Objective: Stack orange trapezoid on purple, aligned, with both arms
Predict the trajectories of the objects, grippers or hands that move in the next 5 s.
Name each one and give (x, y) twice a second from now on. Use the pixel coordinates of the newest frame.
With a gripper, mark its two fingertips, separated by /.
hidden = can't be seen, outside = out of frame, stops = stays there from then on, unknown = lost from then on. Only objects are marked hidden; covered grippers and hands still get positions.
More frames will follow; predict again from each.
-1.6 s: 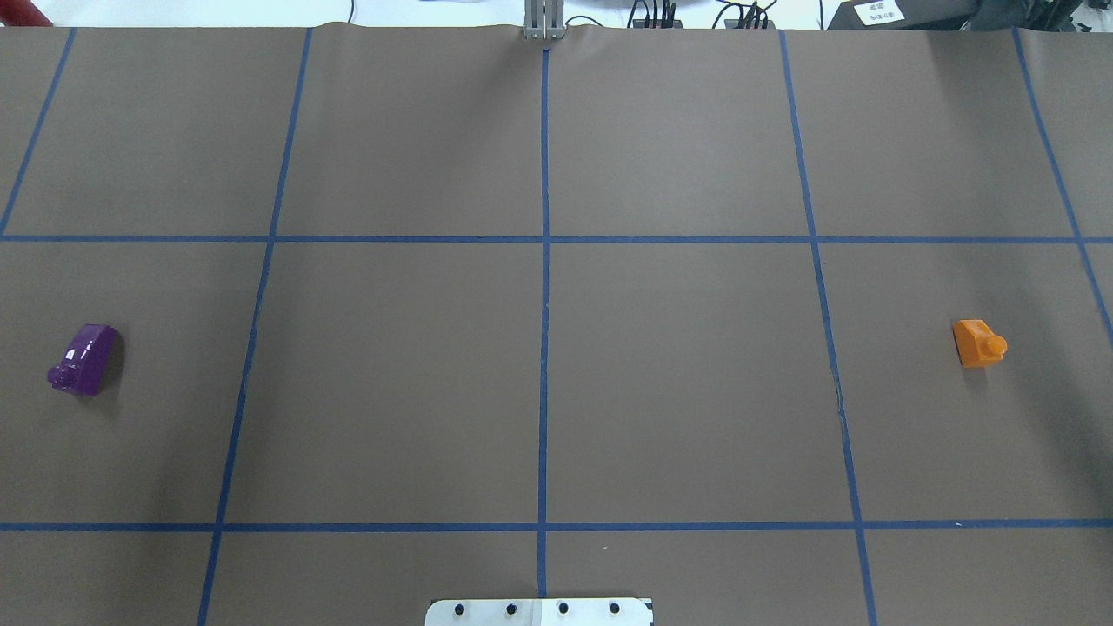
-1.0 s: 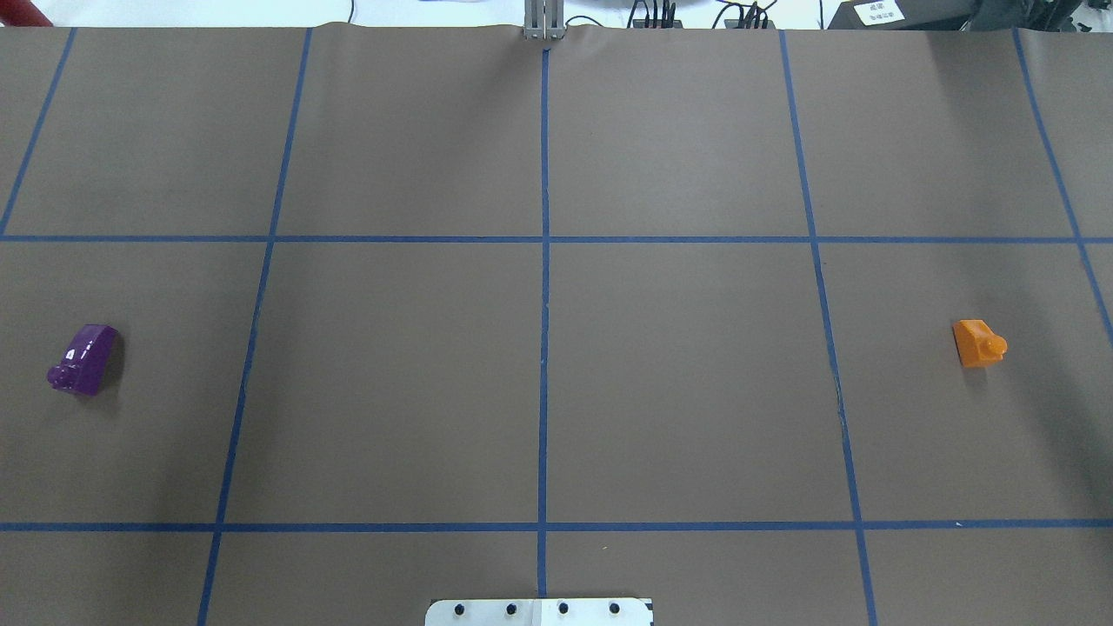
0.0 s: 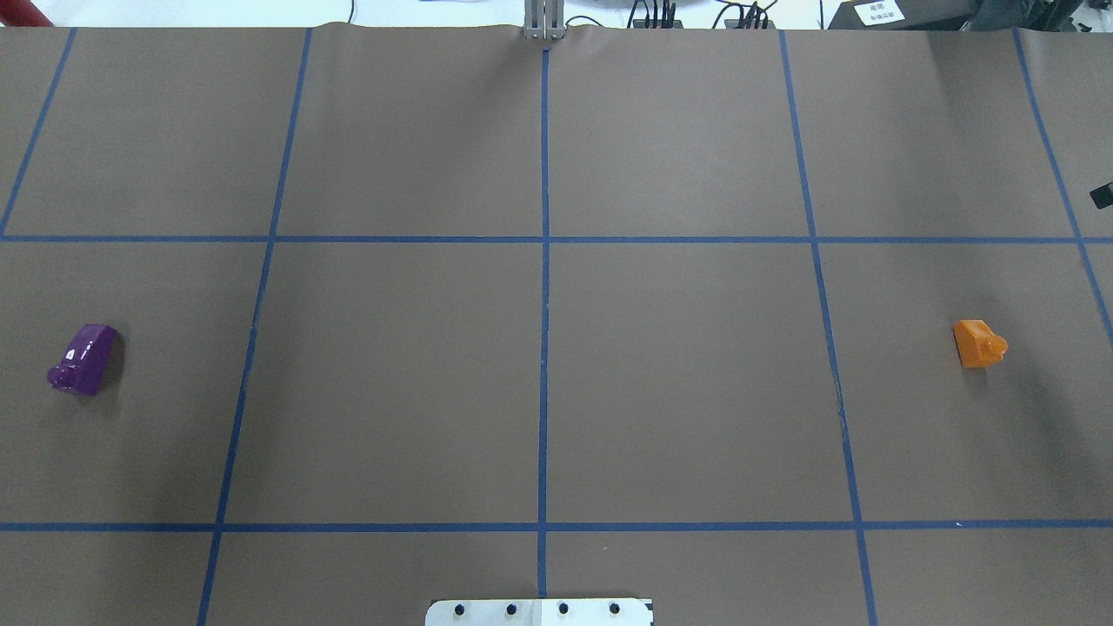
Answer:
purple trapezoid block: (83, 358) (83, 358) (83, 358) (83, 358) (85, 360) (93, 352) (150, 313) (296, 290) (441, 301) (514, 322) (535, 334)
robot's left gripper: outside outside outside/(38, 320) (45, 358)/(103, 363) (69, 369)/(94, 371) (75, 364)/(98, 366) (138, 319)/(163, 321) (283, 289)/(310, 290) (440, 309)/(466, 308) (513, 334)/(537, 333) (528, 342)/(552, 341)
robot's right gripper: (1100, 199)/outside (1045, 210)/(1106, 189) stops

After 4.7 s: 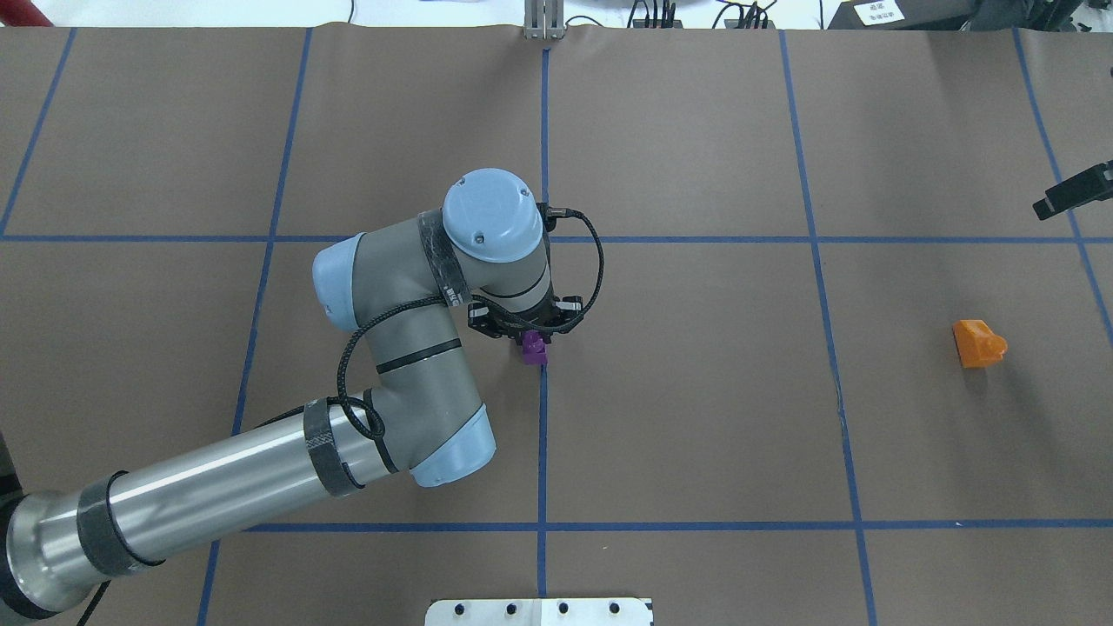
orange trapezoid block: (977, 343) (977, 343) (977, 343) (977, 343) (977, 343) (977, 343) (977, 343) (977, 342) (972, 339) (906, 294) (780, 278)
robot's left gripper: (523, 338)/(547, 337) (530, 346)/(554, 344) (519, 346)/(568, 344) (440, 309)/(507, 313) (200, 254)/(267, 274) (18, 221)/(83, 250) stops
robot's right gripper: (1040, 211)/(1102, 191) (1040, 212)/(1102, 192) (1040, 213)/(1103, 193) (1046, 228)/(1108, 209) (1028, 257)/(1090, 247) (986, 297)/(1046, 293) (958, 326)/(1017, 320) (959, 339)/(1000, 335) (960, 337)/(982, 334) (903, 298)/(924, 295) (766, 267)/(789, 266)

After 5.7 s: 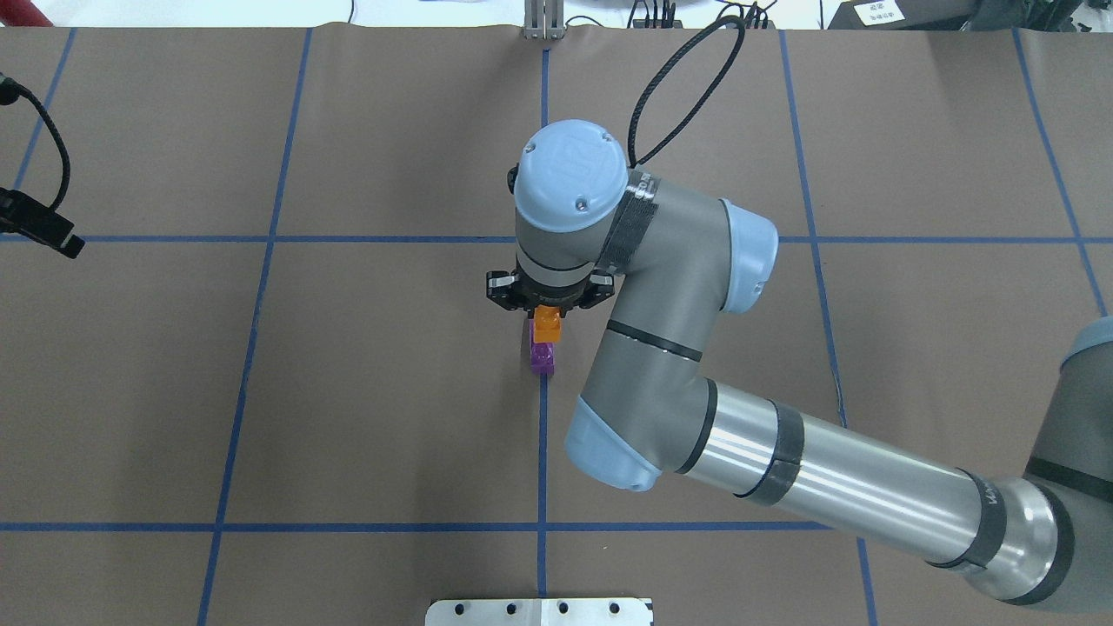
orange trapezoid block: (546, 317) (535, 332) (539, 330) (541, 332) stops
robot's left gripper: (13, 226)/(80, 250) (14, 226)/(81, 251) (15, 226)/(81, 250) (15, 225)/(82, 250) (15, 225)/(82, 250) (15, 225)/(82, 250) (15, 225)/(82, 250) (15, 225)/(82, 249) (15, 225)/(82, 249) outside/(65, 250) outside
robot's right gripper: (538, 309)/(564, 308) (521, 328)/(546, 326) (525, 326)/(550, 324) (527, 328)/(552, 326) (526, 334)/(551, 332) (529, 338)/(554, 336) (525, 336)/(549, 334) (519, 341)/(551, 337) (505, 316)/(572, 311) (569, 241)/(643, 233) (752, 186)/(827, 169)

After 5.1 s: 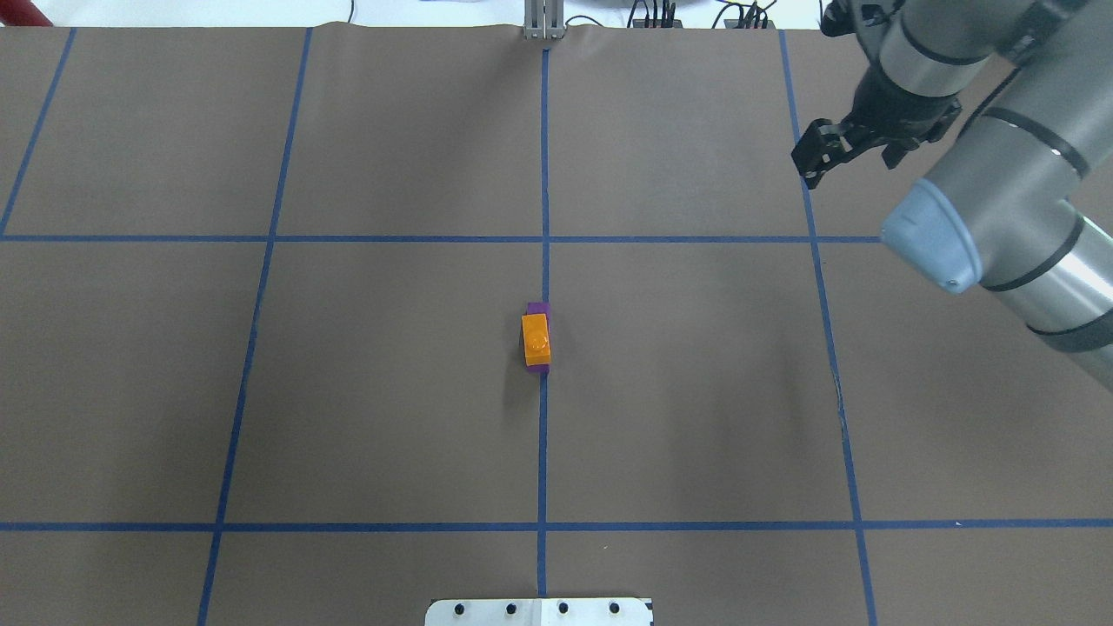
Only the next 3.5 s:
robot's right gripper: (810, 183)/(883, 164) (1016, 184)/(1084, 163) outside outside outside outside stops

